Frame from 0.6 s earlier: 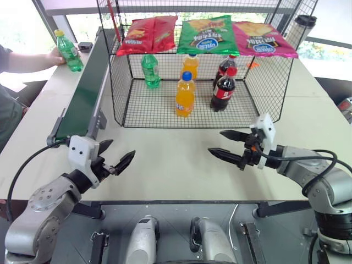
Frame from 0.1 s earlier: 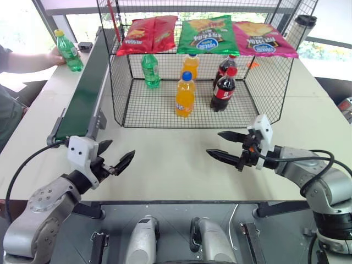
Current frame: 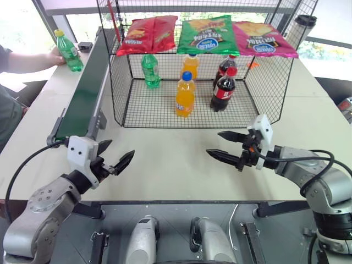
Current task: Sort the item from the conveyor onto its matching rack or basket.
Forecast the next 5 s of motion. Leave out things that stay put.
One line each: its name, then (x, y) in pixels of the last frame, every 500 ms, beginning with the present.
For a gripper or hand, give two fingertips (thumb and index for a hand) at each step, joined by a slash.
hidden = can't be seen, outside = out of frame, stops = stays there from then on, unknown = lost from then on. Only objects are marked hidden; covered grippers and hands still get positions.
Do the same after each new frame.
green soda bottle with yellow cap: (69, 52) (67, 44) (64, 36) (96, 24) (91, 35) (86, 47) (78, 62) (69, 79) (65, 92) (110, 90) (158, 90)
left gripper: (112, 140)/(135, 150) (113, 139)/(136, 148) (114, 137)/(136, 147) (105, 131)/(129, 140) (60, 98)/(90, 106) (36, 98)/(69, 99) (49, 94)/(79, 94) (54, 93)/(81, 92) (60, 93)/(85, 90) (104, 92)/(126, 91) (151, 93)/(170, 93)
right gripper: (217, 134)/(206, 150) (217, 133)/(205, 150) (216, 133)/(205, 150) (215, 129)/(204, 146) (217, 117)/(206, 134) (200, 127)/(191, 149) (196, 136)/(187, 158) (198, 137)/(189, 158) (199, 137)/(189, 157) (209, 133)/(198, 153) (222, 130)/(208, 148)
human hand: (65, 61)/(68, 51) (63, 53)/(65, 42) (61, 46)/(62, 34) (86, 38)/(86, 30) (43, 82)/(40, 91) outside outside outside outside outside outside

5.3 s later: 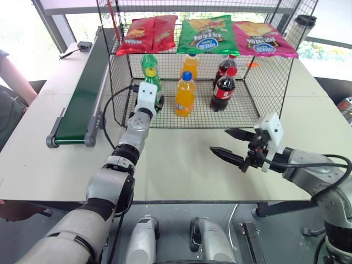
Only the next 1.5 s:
green soda bottle with yellow cap: (152, 92) (145, 94) stops
left gripper: (145, 95)/(163, 96) (133, 95)/(159, 95) (129, 97)/(157, 96) (122, 108)/(151, 111)

